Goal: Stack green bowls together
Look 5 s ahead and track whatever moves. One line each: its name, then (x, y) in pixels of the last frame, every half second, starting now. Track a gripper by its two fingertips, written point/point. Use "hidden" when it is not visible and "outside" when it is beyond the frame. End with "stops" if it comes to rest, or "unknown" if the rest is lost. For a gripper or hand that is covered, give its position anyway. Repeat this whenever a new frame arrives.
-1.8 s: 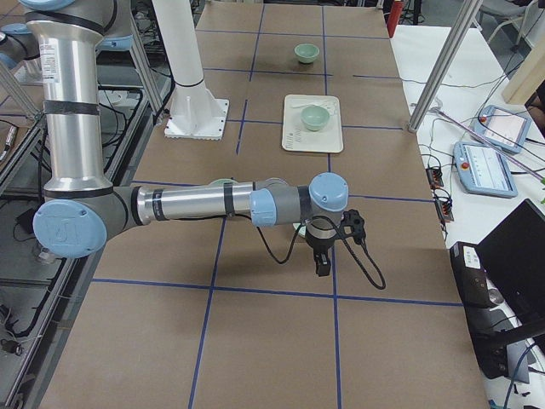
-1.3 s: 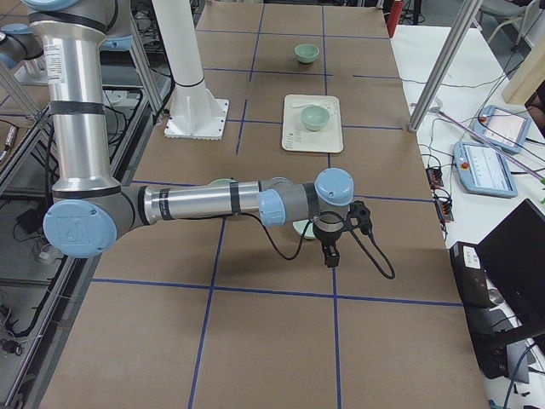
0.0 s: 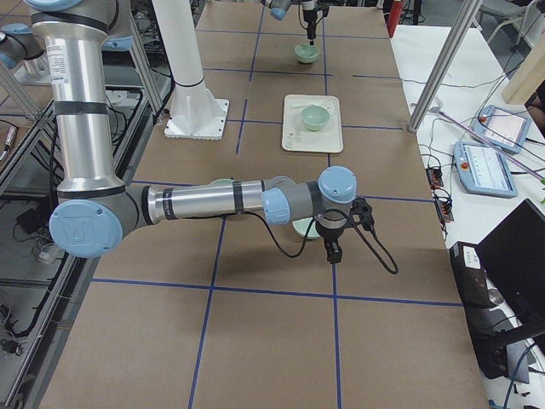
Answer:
green bowl: (307, 54) (314, 52) (322, 51) (328, 55) (322, 79) (317, 104) (315, 114) stops
robot's left gripper: (315, 38)/(312, 45) (312, 45)/(311, 48) (313, 45)/(313, 46) (331, 46)/(331, 47) (325, 80)/(325, 80) (314, 102)/(314, 102) (313, 104)/(313, 104) (313, 103)/(313, 105) (326, 72)/(326, 80) (340, 8)/(334, 17) outside
robot's right gripper: (322, 232)/(331, 258) (322, 232)/(330, 259) (321, 232)/(330, 259) (322, 232)/(330, 258) (322, 231)/(331, 258) (322, 231)/(331, 258) (322, 231)/(331, 258) (322, 231)/(331, 258) (321, 228)/(330, 254) (321, 222)/(328, 247) (318, 222)/(323, 246)

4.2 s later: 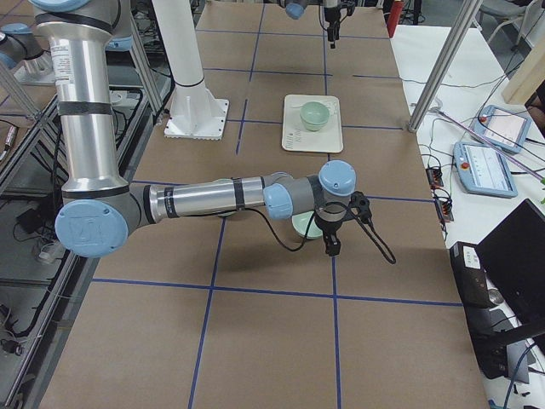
green bowl: (311, 223) (311, 223) (311, 223) (311, 223) (318, 204) (330, 171) (323, 120) (318, 110) stops
robot's left gripper: (337, 42)/(333, 50) outside outside outside outside outside outside stops
robot's right gripper: (321, 226)/(329, 251) (319, 220)/(326, 245) (317, 224)/(322, 247) (313, 228)/(316, 244) (315, 225)/(315, 226) (331, 186)/(331, 187) (325, 130)/(325, 131) (315, 115)/(315, 116) (314, 121)/(314, 122) (315, 117)/(315, 126) (332, 122)/(335, 138)

